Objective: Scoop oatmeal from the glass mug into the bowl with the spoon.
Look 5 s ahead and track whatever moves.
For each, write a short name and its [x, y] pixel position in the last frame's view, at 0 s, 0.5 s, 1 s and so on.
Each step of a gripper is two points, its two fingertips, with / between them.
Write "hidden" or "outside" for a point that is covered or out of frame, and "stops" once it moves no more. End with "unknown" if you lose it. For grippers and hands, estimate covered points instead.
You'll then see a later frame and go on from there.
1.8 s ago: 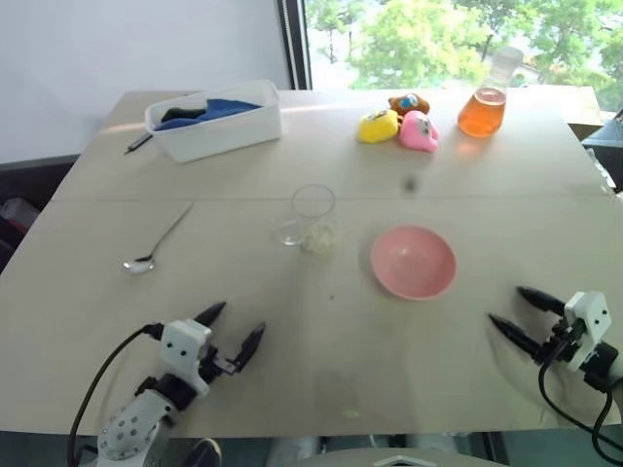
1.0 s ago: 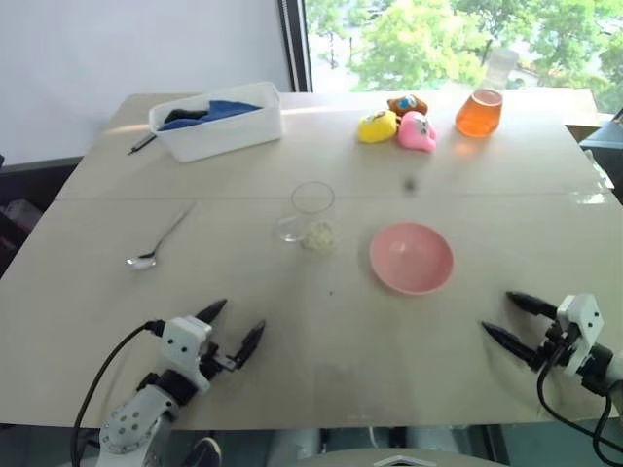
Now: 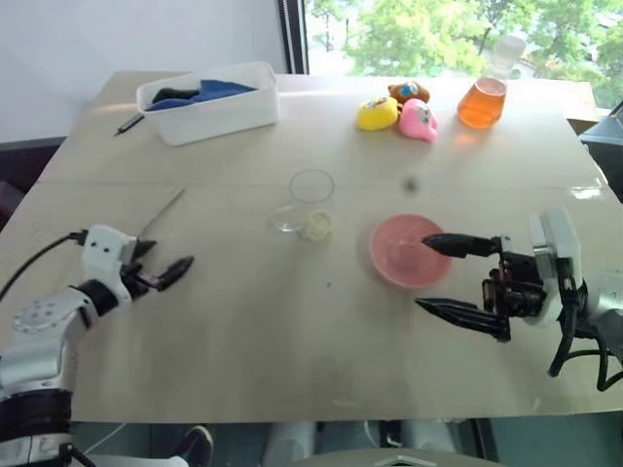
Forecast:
metal spoon: [150, 223] [149, 222] [150, 219] [144, 227] [156, 247] [218, 257] [292, 254] [335, 247] [341, 246] [349, 240] [373, 215]
glass mug: [309, 206] [307, 204] [307, 204] [300, 205] [293, 205] [298, 204] [302, 204] stops
spoonful of oatmeal: [315, 225] [313, 224] [314, 223] [307, 224] [301, 225] [305, 224] [309, 223] stops
left gripper: [157, 241]/[194, 257] [158, 211]/[193, 230] [135, 217]/[171, 232] [132, 228]/[152, 237] [153, 252]/[157, 255] [212, 264]/[216, 267] [285, 259]/[288, 262] [326, 251]/[330, 256] [332, 252]/[336, 257] [312, 239]/[334, 263] [262, 216]/[304, 245]
right gripper: [415, 300]/[422, 240] [408, 299]/[418, 240] [407, 285]/[420, 230] [408, 277]/[423, 224] [402, 275]/[418, 224] [383, 258]/[402, 220] [362, 227]/[386, 210] [356, 198]/[381, 198] [363, 200]/[374, 199] [375, 195]/[382, 194] [413, 162]/[419, 160]

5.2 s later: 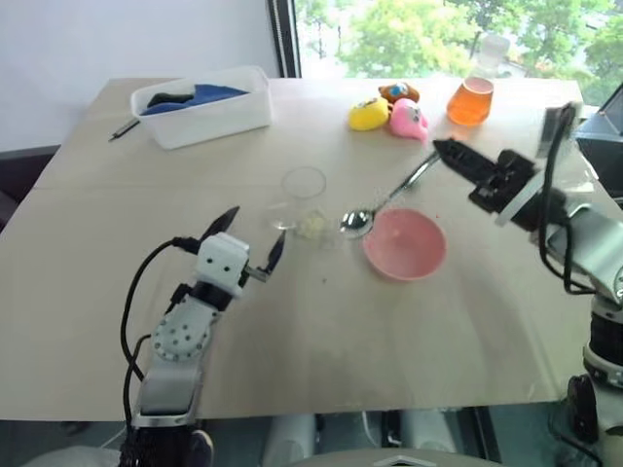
metal spoon: [386, 199] [389, 144] [354, 142] [335, 150] [325, 178] [334, 188] [343, 193] [354, 184] [368, 170] [375, 160] [383, 149]
glass mug: [305, 203] [306, 203] [307, 202] [309, 204] [318, 211] [327, 213] [334, 214] [336, 212] [334, 206] [339, 204] [343, 202]
spoonful of oatmeal: [311, 223] [313, 222] [313, 222] [313, 223] [315, 228] [328, 232] [336, 232] [334, 221] [340, 202] [345, 191] [349, 180]
left gripper: [238, 206]/[285, 230] [254, 197]/[290, 217] [265, 192]/[294, 210] [271, 186]/[295, 201] [291, 179]/[297, 183] [303, 186]/[308, 192] [312, 189]/[316, 196] [313, 182]/[318, 188] [313, 174]/[318, 180] [318, 173]/[322, 180] [321, 175]/[326, 181]
right gripper: [433, 142]/[440, 140] [439, 76]/[445, 73] [384, 83]/[390, 80] [349, 93]/[355, 89] [319, 122]/[325, 118] [325, 138]/[331, 134] [333, 146]/[339, 142] [365, 126]/[371, 123] [396, 107]/[402, 104] [410, 98]/[416, 95] [424, 91]/[431, 88]

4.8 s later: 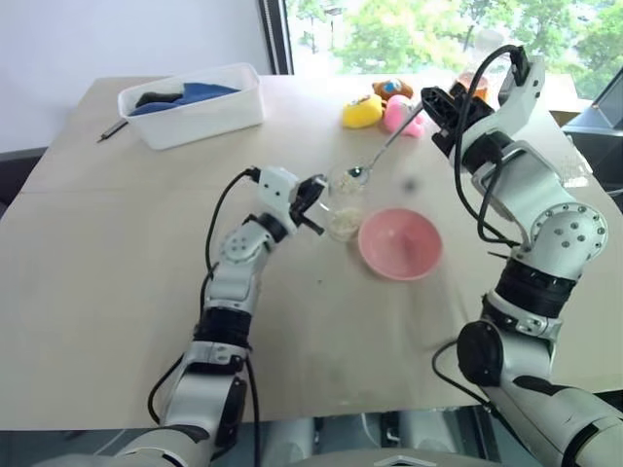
metal spoon: [381, 152] [387, 146] [393, 140] [417, 142] [445, 180] [446, 206] [437, 177] [412, 133] [368, 154] [354, 187] [351, 198]
spoonful of oatmeal: [348, 183] [350, 177] [353, 170] [374, 169] [404, 205] [405, 245] [400, 256] stops
left gripper: [321, 175]/[326, 181] [320, 175]/[325, 181] [320, 174]/[325, 180] [319, 174]/[324, 180] [320, 175]/[325, 181] [322, 176]/[326, 182] [321, 176]/[325, 182] [320, 176]/[324, 182] [319, 178]/[324, 184] [318, 181]/[323, 187] [312, 189]/[318, 195]
right gripper: [421, 92]/[427, 90] [430, 90]/[437, 87] [440, 87]/[447, 84] [473, 91]/[480, 87] [497, 129]/[504, 126] [467, 150]/[473, 146] [456, 111]/[462, 107] [449, 57]/[456, 54] [392, 79]/[399, 76] [391, 89]/[404, 87] [414, 95]/[435, 96]

